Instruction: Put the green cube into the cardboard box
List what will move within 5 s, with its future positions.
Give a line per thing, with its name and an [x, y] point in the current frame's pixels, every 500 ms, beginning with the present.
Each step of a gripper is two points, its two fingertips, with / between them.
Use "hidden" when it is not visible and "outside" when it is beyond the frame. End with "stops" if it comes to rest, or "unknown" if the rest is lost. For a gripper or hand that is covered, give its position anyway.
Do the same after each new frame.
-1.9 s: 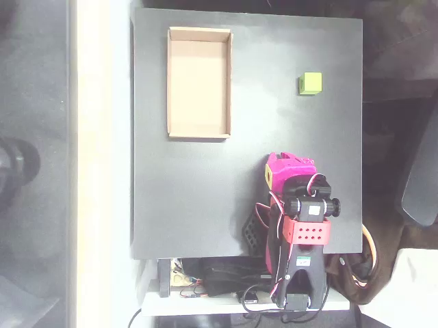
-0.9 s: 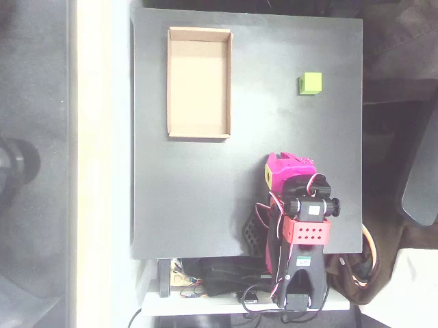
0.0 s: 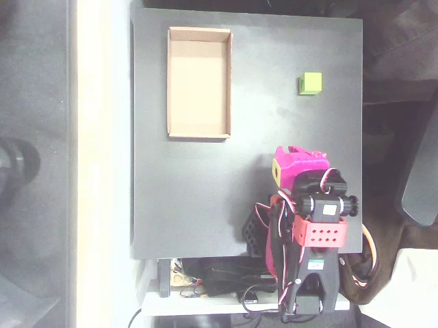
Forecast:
gripper: [283, 147]/[286, 147] [298, 111]/[301, 111] [300, 90]/[304, 90] [318, 71]/[322, 72] [329, 60]/[333, 61] [324, 63]/[344, 68] [319, 68]/[348, 75] [301, 73]/[330, 78] [291, 81]/[319, 84] [301, 86]/[329, 92] [298, 90]/[325, 95]

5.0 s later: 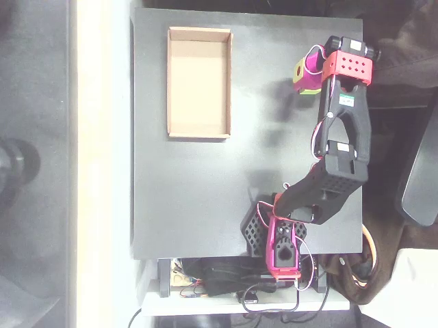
green cube: [311, 83] [311, 83] [311, 83] [316, 75] [322, 67] [326, 61] [349, 31] [291, 29] [235, 41] hidden hidden
gripper: [298, 90]/[325, 95] [300, 78]/[328, 83] [298, 82]/[325, 87] [298, 82]/[311, 84] [299, 81]/[312, 83] [325, 45]/[340, 49] [342, 27]/[360, 31] [277, 20]/[297, 17] [205, 43]/[223, 34] [197, 59]/[211, 51] [189, 86]/[201, 78]

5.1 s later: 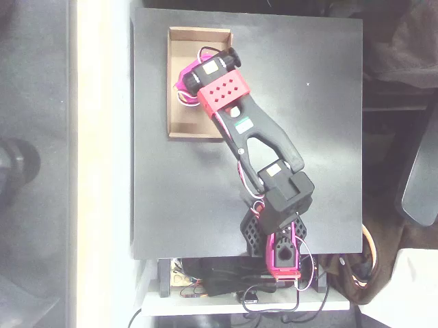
gripper: [191, 88]/[202, 81] [192, 93]/[203, 85] [193, 95]/[211, 83] [192, 90]/[213, 77] [196, 52]/[225, 36] [269, 22]/[307, 14] [335, 20]/[355, 20] [317, 80]/[320, 81] [293, 117]/[293, 117] [279, 139]/[279, 139] [275, 144]/[276, 144]

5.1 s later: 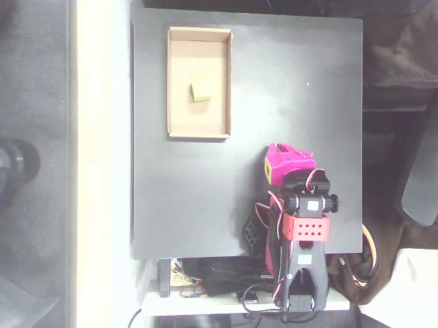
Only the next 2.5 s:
gripper: [275, 147]/[275, 147] [274, 157]/[274, 157] stops

